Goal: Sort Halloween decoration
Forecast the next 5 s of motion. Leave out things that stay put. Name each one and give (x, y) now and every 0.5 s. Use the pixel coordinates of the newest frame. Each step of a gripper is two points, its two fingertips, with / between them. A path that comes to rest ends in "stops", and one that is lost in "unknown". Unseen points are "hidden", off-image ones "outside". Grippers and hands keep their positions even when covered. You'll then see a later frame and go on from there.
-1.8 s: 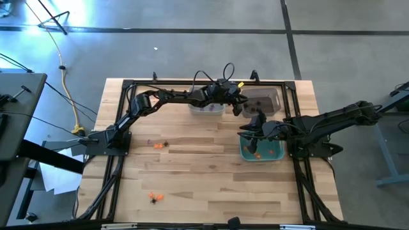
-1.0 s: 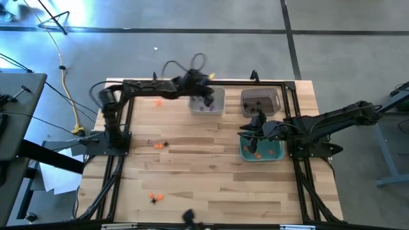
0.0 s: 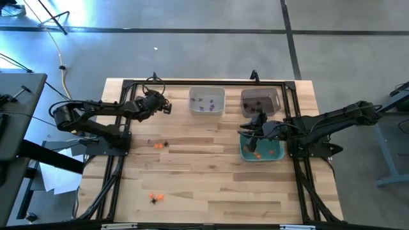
orange toy spider: hidden hidden hidden hidden hidden hidden hidden (192, 114) (201, 125) (217, 137) (222, 136)
robot's left gripper: (158, 100)/(161, 101) (154, 101)/(159, 103) (158, 105)/(163, 106) (160, 105)/(163, 106) (163, 106)/(163, 106) (166, 103)/(166, 103) (172, 103)/(172, 103) (192, 117)/(192, 117) (200, 128)/(200, 128) (216, 140)/(216, 140) (220, 138)/(220, 138)

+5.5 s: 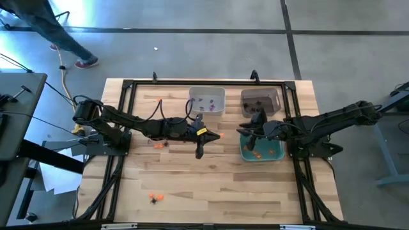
robot's right gripper: (237, 130)/(239, 126) (234, 123)/(237, 121) (231, 131)/(232, 125) (228, 133)/(228, 127) (221, 134)/(221, 128) (221, 132)/(221, 126) (221, 132)/(221, 126) (220, 139)/(220, 133) (220, 136)/(220, 136) (220, 135)/(220, 135) (227, 124)/(227, 124)

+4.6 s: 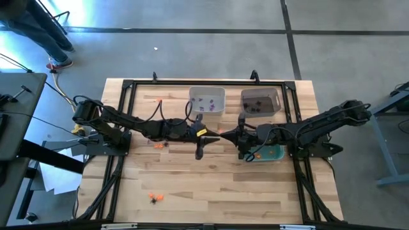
orange toy spider: (220, 132) hidden hidden hidden hidden (266, 151) stops
robot's left gripper: (220, 137)/(220, 140) (219, 136)/(219, 143) (218, 130)/(219, 137) (217, 131)/(218, 138) (217, 131)/(218, 138) (196, 121)/(198, 127) (159, 104)/(163, 109) (151, 96)/(156, 100) (157, 99)/(162, 101) (158, 100)/(163, 102) (159, 101)/(159, 101)
robot's right gripper: (220, 135)/(220, 135) (233, 123)/(233, 123) (263, 142)/(263, 142) (263, 148)/(263, 148) (264, 150)/(267, 146) (247, 135)/(250, 132) (230, 124)/(232, 121) (228, 128)/(230, 124) (227, 126)/(229, 122) (225, 129)/(226, 125) (225, 129)/(226, 126)

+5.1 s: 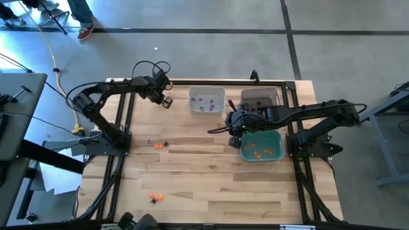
robot's left gripper: (160, 100)/(160, 100) (177, 111)/(177, 111) (193, 138)/(193, 138) (198, 141)/(198, 141) (199, 143)/(199, 143) (199, 143)/(199, 143) (200, 142)/(200, 142) (200, 142)/(200, 142) (200, 139)/(200, 143) (197, 137)/(197, 144) (195, 138)/(195, 145)
robot's right gripper: (225, 130)/(226, 126) (218, 121)/(218, 118) (204, 127)/(204, 123) (203, 135)/(202, 132) (204, 135)/(202, 128) (202, 141)/(199, 133) (200, 143)/(197, 137) (199, 141)/(199, 141) (199, 138)/(199, 138) (244, 132)/(244, 132) (262, 145)/(263, 144)

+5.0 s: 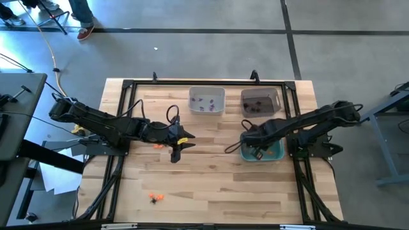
black toy spider: (166, 144) (166, 144) (166, 144) (166, 144) (166, 144) (166, 144) (166, 144) hidden hidden hidden (177, 119)
robot's left gripper: (195, 138)/(195, 145) (195, 137)/(195, 143) (181, 132)/(182, 138) (148, 139)/(151, 143) (154, 142)/(157, 147) (155, 143)/(158, 147) (156, 144)/(159, 147) (161, 145)/(161, 146) (173, 133)/(173, 133) (174, 116)/(174, 116) (174, 118)/(174, 118)
robot's right gripper: (262, 145)/(263, 144) (262, 143)/(265, 139) (246, 137)/(248, 133) (228, 128)/(229, 124) (228, 125)/(229, 122) (228, 126)/(229, 122) (228, 126)/(229, 122) (228, 126)/(229, 122) (227, 124)/(229, 120) (210, 127)/(211, 123) (203, 125)/(203, 120)

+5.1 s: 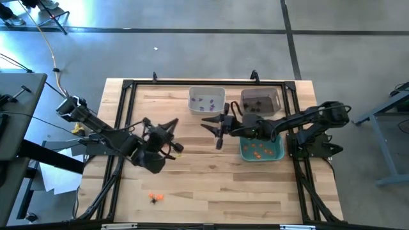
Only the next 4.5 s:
black toy spider: (177, 119) (198, 128) (201, 124) (203, 122) (204, 119) (204, 121) (203, 123) (203, 122) hidden hidden
robot's left gripper: (178, 119)/(178, 119) (202, 132)/(202, 132) (203, 123)/(203, 123) (205, 121)/(205, 121) (205, 118)/(205, 118) (206, 121)/(206, 121) (207, 122)/(207, 122) (205, 120)/(205, 120) (192, 113)/(195, 117) (191, 118)/(193, 122)
robot's right gripper: (201, 124)/(202, 120) (200, 126)/(201, 122) (200, 127)/(201, 123) (200, 127)/(201, 123) (200, 128)/(201, 124) (200, 127)/(201, 123) (201, 123)/(201, 123) (201, 122)/(201, 122) (227, 120)/(227, 120) (264, 138)/(265, 138)

